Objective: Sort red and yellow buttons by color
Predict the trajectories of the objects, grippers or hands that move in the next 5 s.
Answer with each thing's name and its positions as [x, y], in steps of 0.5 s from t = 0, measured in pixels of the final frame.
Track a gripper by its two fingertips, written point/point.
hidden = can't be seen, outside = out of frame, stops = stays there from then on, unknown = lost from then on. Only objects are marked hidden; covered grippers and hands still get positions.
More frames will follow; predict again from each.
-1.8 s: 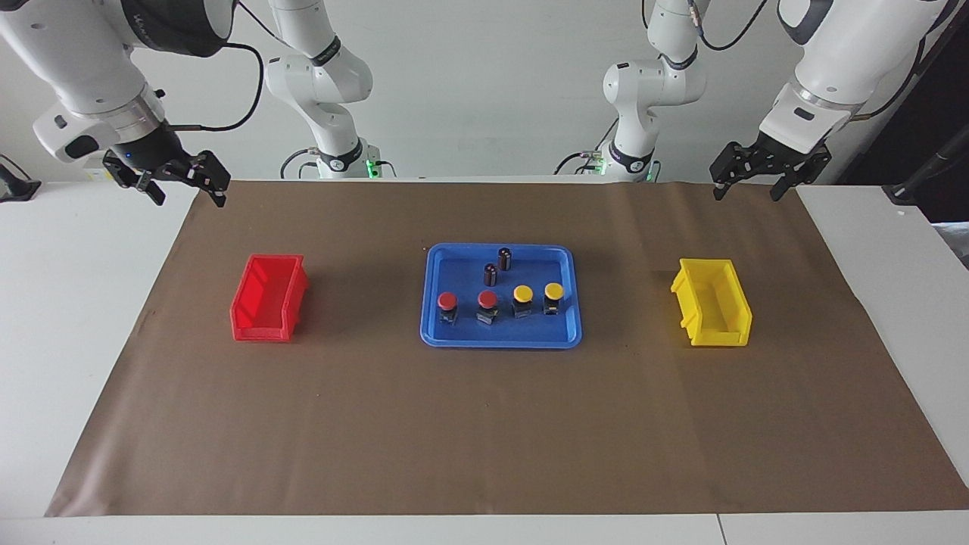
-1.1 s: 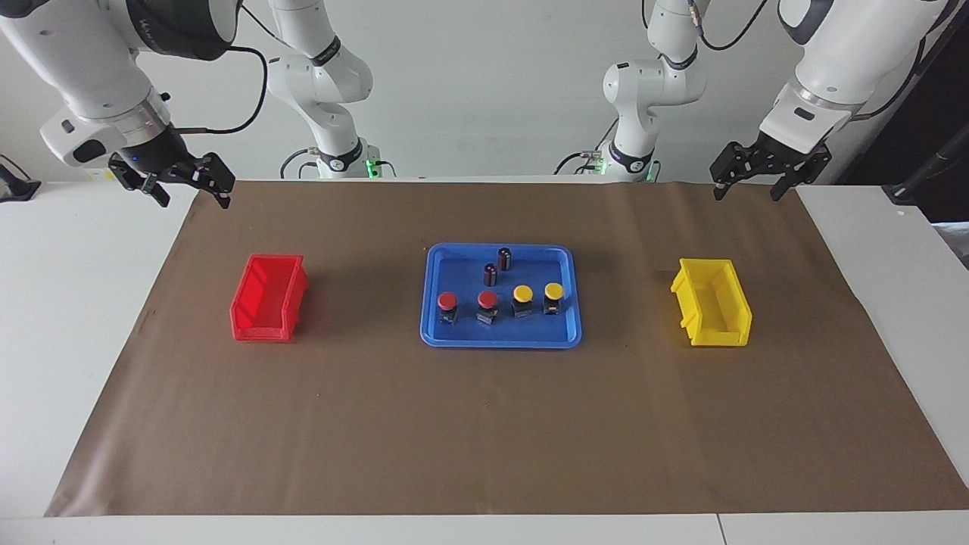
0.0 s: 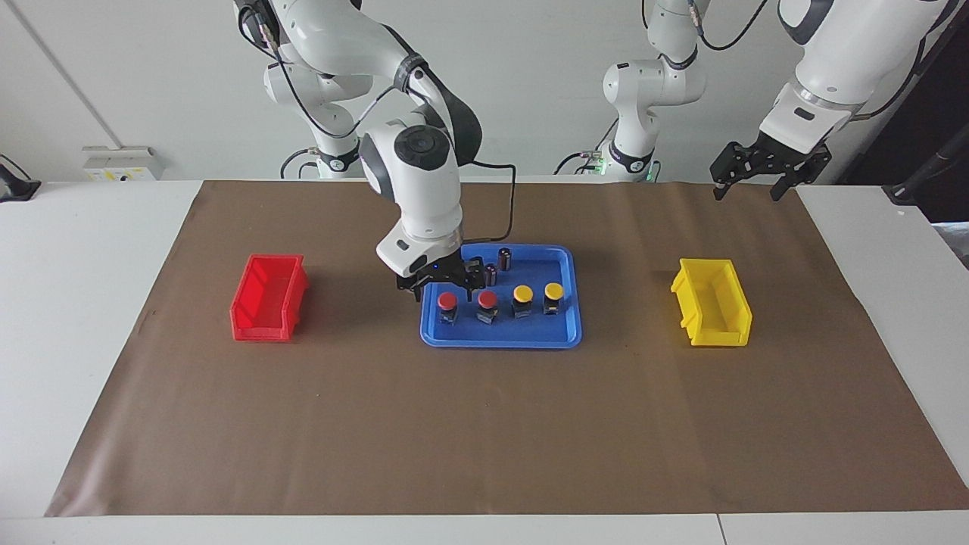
red push button: [448, 307] [448, 307] [447, 307] [428, 300] [343, 278] [266, 269] [266, 276] [275, 279] stops
yellow push button: [553, 298] [553, 298] [553, 298] [553, 298] [553, 298] [553, 298] [553, 298] [553, 299] [565, 287] [672, 269] [723, 277]
robot's left gripper: [720, 196]/[774, 196] [720, 196]/[774, 196] [721, 196]/[774, 196] [726, 197]/[778, 196] [637, 253]/[678, 248] [550, 286]/[584, 283] [541, 291]/[573, 288] [545, 294]/[566, 292] [557, 283]/[575, 280] [672, 259]/[692, 259] [723, 267]/[742, 267]
robot's right gripper: [421, 300]/[467, 300] [422, 306]/[459, 306] [429, 305]/[457, 304] [434, 306]/[453, 306] [325, 270]/[347, 269] [244, 269]/[266, 266] [256, 277]/[276, 274] [265, 280]/[284, 277] [259, 280]/[286, 275] [249, 269]/[297, 261] [434, 273]/[481, 270]

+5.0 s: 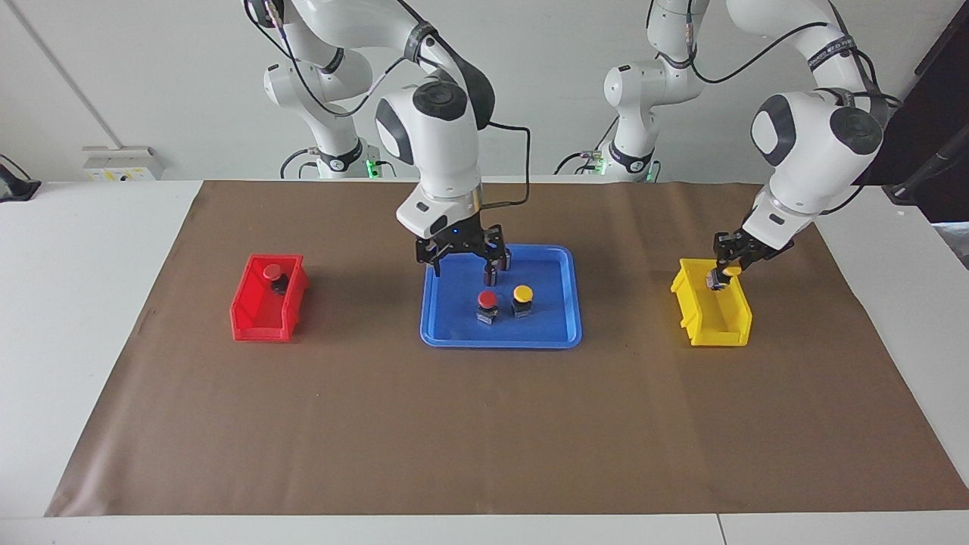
red push button: [486, 307] [486, 307] [486, 307] [482, 308] [363, 286] [259, 289] [262, 296] [264, 302] stops
yellow push button: [724, 277] [713, 279] [704, 280] stops
yellow push button: [522, 301] [522, 301] [522, 301] [522, 301] [522, 301] [522, 301] [522, 301] [523, 301] [525, 301] [619, 297] [709, 305]
robot's left gripper: [723, 267]/[742, 267] [703, 279]/[721, 279] [696, 279]/[724, 278] [733, 253]/[774, 251] [748, 201]/[801, 201] [574, 277]/[618, 273] [510, 290]/[549, 284] [506, 297]/[539, 291] [514, 301]/[531, 298] [598, 281]/[619, 277] [733, 302]/[753, 302]
robot's right gripper: [434, 273]/[482, 270] [470, 301]/[511, 300] [473, 304]/[504, 304] [477, 305]/[495, 305] [347, 279]/[369, 278] [244, 287]/[265, 283] [250, 295]/[271, 292] [253, 303]/[273, 299] [253, 304]/[280, 300] [208, 269]/[259, 260] [169, 205]/[227, 200]

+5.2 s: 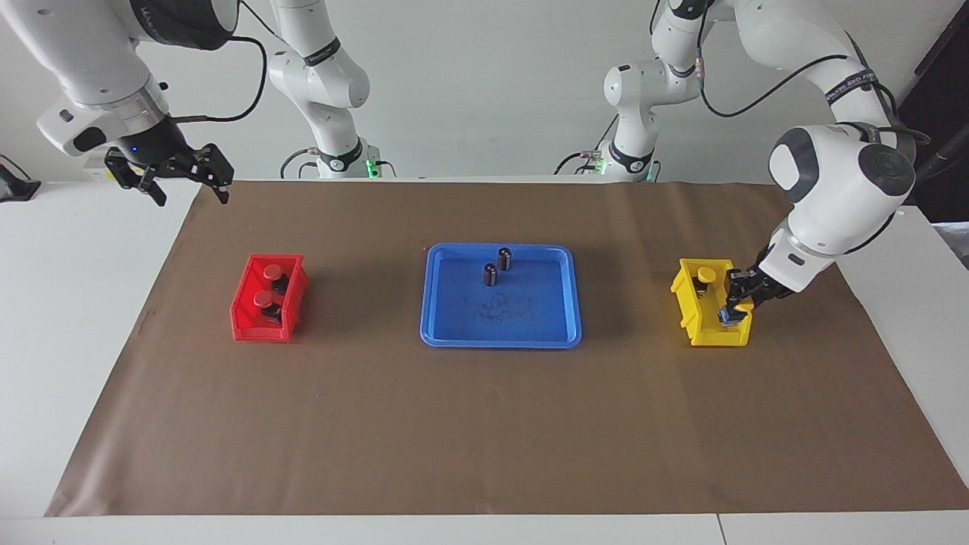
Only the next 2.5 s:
robot's left gripper: [731, 305]/[751, 305] [718, 304]/[737, 304] [713, 309]/[732, 309] [714, 309]/[735, 309] [719, 306]/[743, 307] [735, 279]/[783, 281]

